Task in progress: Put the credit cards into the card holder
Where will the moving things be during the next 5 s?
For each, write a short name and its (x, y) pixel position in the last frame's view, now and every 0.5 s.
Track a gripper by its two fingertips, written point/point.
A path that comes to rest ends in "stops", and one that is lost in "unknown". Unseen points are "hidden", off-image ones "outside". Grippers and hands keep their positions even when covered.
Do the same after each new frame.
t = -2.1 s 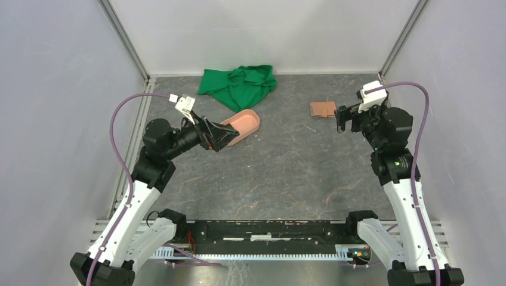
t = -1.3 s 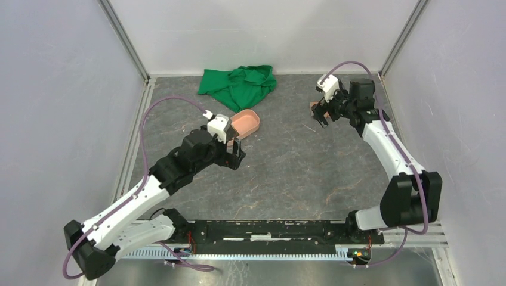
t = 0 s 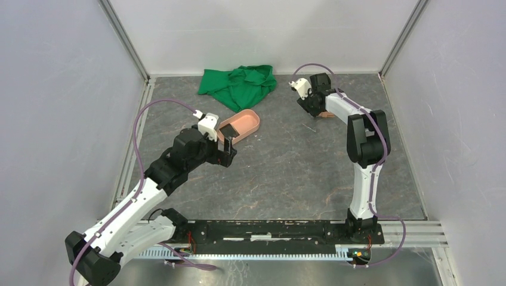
brown leather card holder: (323, 109) hidden hidden (302, 164) (301, 165) (300, 166) (298, 165) (296, 168) (293, 169) (289, 168) (288, 168)
robot's left gripper: (215, 143)/(235, 150) (215, 142)/(235, 149) (221, 143)/(239, 150) (241, 171)/(253, 172) (259, 174)/(270, 175) (266, 175)/(276, 175) (268, 175)/(278, 174) (272, 174)/(282, 173) (273, 170)/(283, 170) stops
robot's right gripper: (311, 114)/(316, 110) (316, 111)/(318, 110) (319, 126)/(319, 126) (312, 195)/(309, 182) (306, 170)/(309, 154) (304, 167)/(305, 154) (301, 165)/(301, 158) (299, 165)/(299, 165) (296, 166)/(296, 166) (290, 165)/(290, 165) (290, 166)/(290, 166)

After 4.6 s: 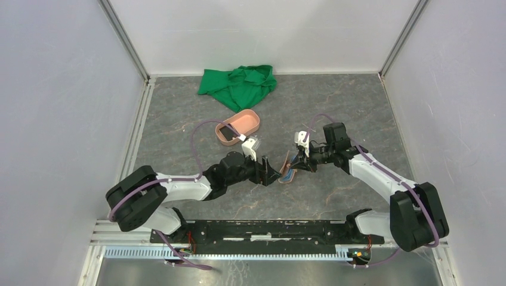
robot's left gripper: (268, 169)/(281, 174) (276, 169)/(281, 171) (270, 169)/(270, 169) (270, 169)/(270, 169) (270, 170)/(270, 170) (271, 172)/(271, 172) (271, 173)/(271, 173) (273, 172)/(273, 172) stops
robot's right gripper: (290, 166)/(290, 166) (290, 166)/(290, 166) (305, 185)/(304, 182) (301, 173)/(300, 163) (296, 184)/(294, 170) (293, 179)/(291, 165) (294, 180)/(291, 165) (297, 189)/(293, 172) (296, 182)/(294, 168) (295, 182)/(293, 168) (294, 186)/(291, 168)

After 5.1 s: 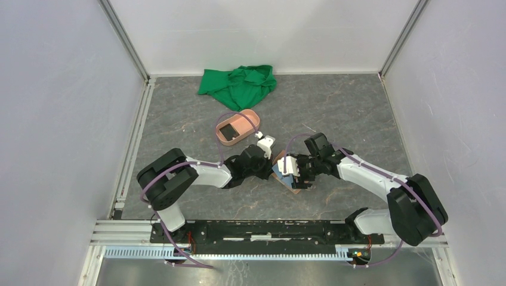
robot's left gripper: (274, 170)/(274, 170) (275, 170)/(275, 170) (276, 170)/(276, 170) (276, 170)/(276, 170) (276, 169)/(276, 169) (276, 169)/(276, 169) (276, 169)/(276, 169) (276, 170)/(276, 170) (275, 171)/(275, 171) (266, 151)/(273, 156) (257, 166)/(268, 170)
robot's right gripper: (294, 186)/(291, 169) (295, 189)/(290, 171) (295, 191)/(289, 172) (294, 187)/(291, 171) (294, 180)/(294, 168) (293, 177)/(293, 162) (290, 171)/(291, 158) (291, 174)/(292, 159) (294, 165)/(297, 151) (297, 160)/(302, 149) (300, 155)/(301, 155)

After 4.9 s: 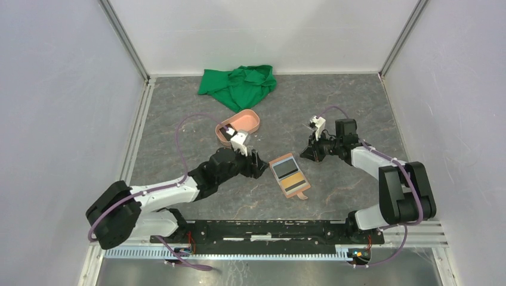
robot's left gripper: (257, 159)/(268, 164) (264, 175)/(274, 174) (268, 172)/(276, 171) (269, 172)/(277, 170) (273, 171)/(278, 170) (274, 169)/(278, 168) (278, 168)/(280, 167) (280, 168)/(283, 168) (282, 168)/(284, 169) (282, 171)/(285, 172) (281, 172)/(285, 174)
robot's right gripper: (300, 155)/(301, 154) (299, 163)/(299, 162) (296, 163)/(297, 163) (296, 164)/(296, 163) (295, 166)/(297, 164) (295, 165)/(296, 163) (298, 164)/(300, 159) (300, 164)/(303, 155) (301, 163)/(303, 154) (301, 168)/(303, 157) (302, 169)/(302, 158)

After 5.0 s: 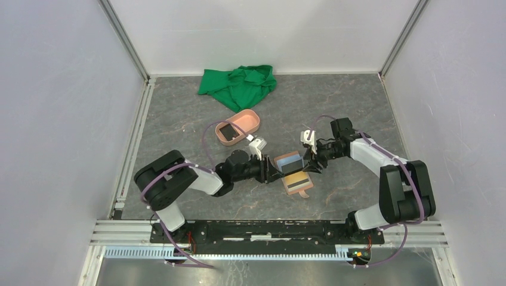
brown leather card holder: (293, 174) (293, 174) (293, 175) (293, 175) (293, 175) (292, 175) (290, 175) (286, 177) (285, 178) stops
robot's left gripper: (279, 172)/(284, 175) (275, 167)/(282, 171) (284, 169)/(290, 172) (285, 174)/(290, 177) (286, 179)/(291, 182) (281, 180)/(286, 183) (270, 174)/(278, 176) (269, 178)/(278, 178) (275, 164)/(282, 164) (264, 137)/(274, 140) (225, 134)/(244, 138)
robot's right gripper: (303, 169)/(303, 159) (303, 174)/(303, 164) (304, 176)/(303, 167) (305, 176)/(304, 165) (307, 180)/(305, 170) (304, 169)/(304, 169) (308, 172)/(308, 172) (296, 184)/(296, 184) (298, 189)/(297, 188) (298, 201)/(298, 199) (289, 192)/(289, 192)

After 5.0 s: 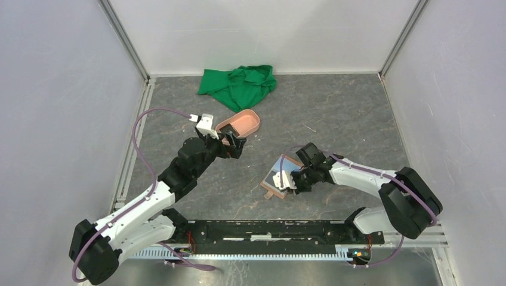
pink oval tray: (238, 127) (238, 127) (238, 127) (238, 127) (240, 130) (243, 136) (241, 142) stops
black credit card: (229, 132) (229, 132) (229, 132) (229, 132) (230, 133) (231, 139) (230, 144) stops
robot's left gripper: (225, 134)/(244, 138) (224, 124)/(244, 122) (214, 134)/(231, 128) (215, 137)/(221, 134) (219, 137)/(219, 137) (219, 142)/(219, 142) (216, 146)/(219, 146) (218, 132)/(233, 130) (226, 137)/(243, 135) (223, 141)/(237, 140) (221, 142)/(235, 140)
robot's right gripper: (289, 192)/(289, 191) (290, 163)/(289, 153) (294, 159)/(295, 150) stops

